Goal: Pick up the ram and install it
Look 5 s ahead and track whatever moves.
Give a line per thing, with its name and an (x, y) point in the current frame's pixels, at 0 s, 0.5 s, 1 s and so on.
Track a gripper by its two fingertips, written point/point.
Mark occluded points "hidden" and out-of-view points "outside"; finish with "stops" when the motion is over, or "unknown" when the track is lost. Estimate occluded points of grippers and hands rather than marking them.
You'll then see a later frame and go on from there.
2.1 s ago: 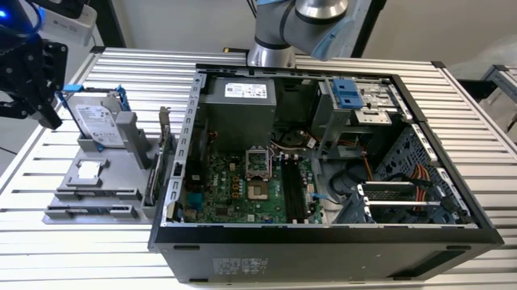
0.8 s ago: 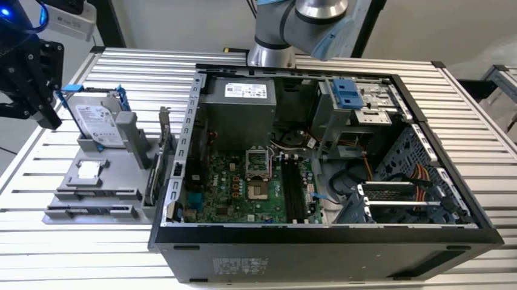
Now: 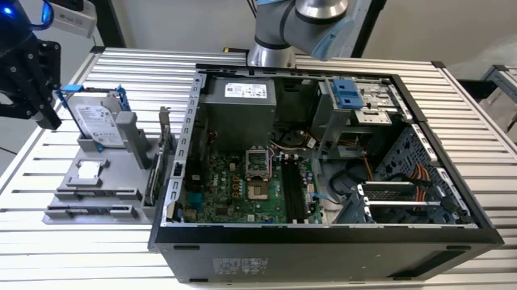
black two-finger gripper: (53, 128)/(57, 125) (53, 128)/(56, 125) (52, 128)/(56, 125) (52, 128)/(55, 125) (52, 128)/(55, 125) (52, 128)/(55, 125) (49, 133)/(57, 121) (47, 137)/(58, 116) stops

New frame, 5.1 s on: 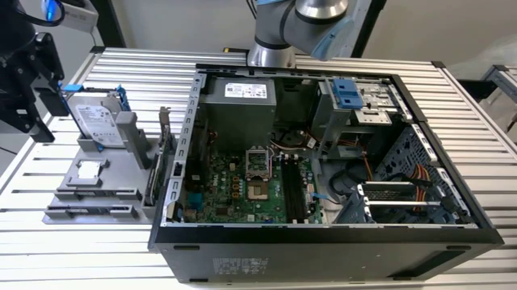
black two-finger gripper: (46, 141)/(61, 115) (47, 142)/(62, 117) (47, 143)/(63, 118) (48, 144)/(65, 119) (49, 145)/(66, 120) (50, 146)/(67, 121) (50, 147)/(67, 122) (51, 147)/(68, 122) (51, 148)/(69, 123) stops

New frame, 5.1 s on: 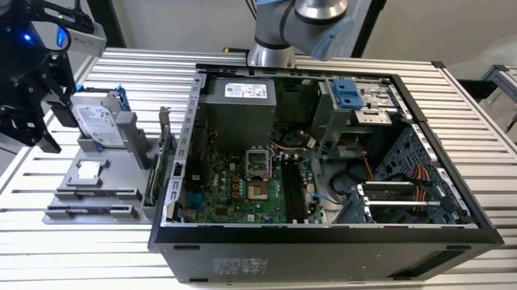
black two-finger gripper: (53, 151)/(71, 126) (55, 154)/(73, 129) (57, 156)/(74, 131) (58, 157)/(75, 132) (58, 158)/(75, 133) (59, 159)/(75, 134) (60, 160)/(76, 135) stops

